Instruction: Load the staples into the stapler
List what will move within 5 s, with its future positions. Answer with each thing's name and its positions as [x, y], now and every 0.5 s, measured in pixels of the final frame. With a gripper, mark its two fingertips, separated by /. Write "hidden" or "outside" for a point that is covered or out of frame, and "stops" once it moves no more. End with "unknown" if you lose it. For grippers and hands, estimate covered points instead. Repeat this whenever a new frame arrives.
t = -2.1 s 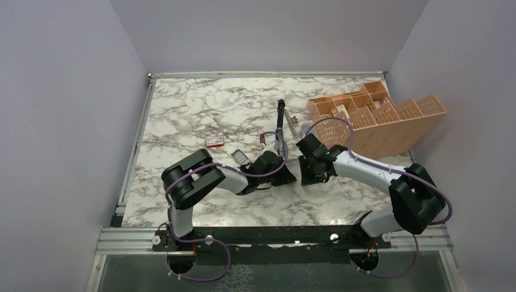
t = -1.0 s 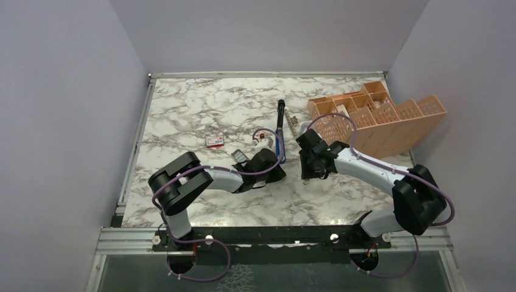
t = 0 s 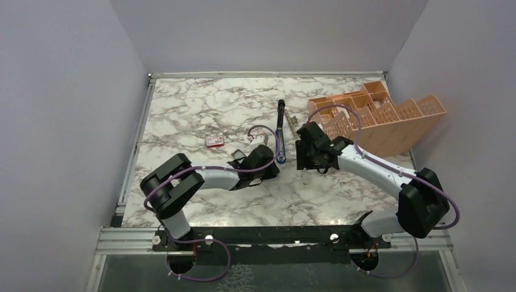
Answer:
blue and black stapler: [281, 132] [281, 132] [281, 132] [281, 135] [284, 146] [285, 154] [285, 157] stops
robot's left gripper: [275, 170]/[278, 169] [264, 161]/[269, 160] [261, 163]/[267, 162] [265, 167]/[272, 165] [274, 167]/[281, 166] [283, 166]/[285, 165] [283, 166]/[284, 165] [283, 166]/[284, 165] [279, 167]/[281, 167] [254, 158]/[261, 156] [220, 152]/[233, 147]
robot's right gripper: [298, 166]/[310, 166] [272, 110]/[290, 108] [273, 101]/[287, 100] [278, 106]/[283, 105] [284, 122]/[290, 121] [286, 139]/[291, 138] [287, 162]/[293, 161] [286, 173]/[292, 172] [281, 169]/[292, 167] [269, 145]/[283, 142] [249, 133]/[264, 128]

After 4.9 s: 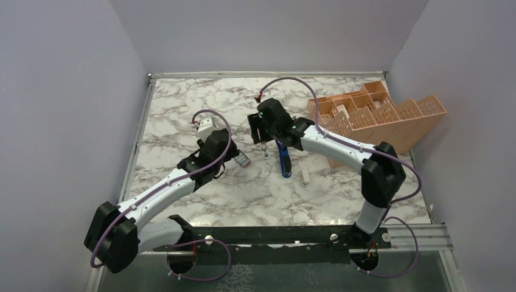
small pink stapler: [264, 145] [264, 145] [264, 145] [266, 151] [270, 159] [272, 162] [272, 164] [272, 165] hidden hidden hidden
robot's left gripper: [222, 150]/[235, 145] [223, 159]/[236, 154] [232, 162]/[244, 158] [250, 166]/[256, 163] [266, 169]/[271, 167] stops
robot's right gripper: [252, 136]/[266, 131] [251, 131]/[264, 127] [257, 135]/[263, 133] [262, 141]/[266, 140] [265, 149]/[269, 148] [266, 151]/[270, 150] [267, 157]/[271, 156] [269, 166]/[273, 164] [269, 172]/[277, 169] [269, 169]/[277, 167] [273, 171]/[276, 170]

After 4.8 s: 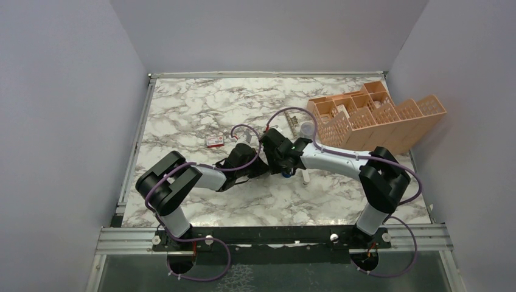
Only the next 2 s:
robot's left gripper: [269, 168]/[269, 168] [269, 168]/[269, 168] [269, 168]/[269, 168] [266, 168]/[266, 168] [249, 160]/[260, 158]
robot's right gripper: [272, 170]/[276, 169] [273, 172]/[277, 171] [273, 173]/[276, 172] [268, 160]/[278, 158] [285, 155]/[307, 151]

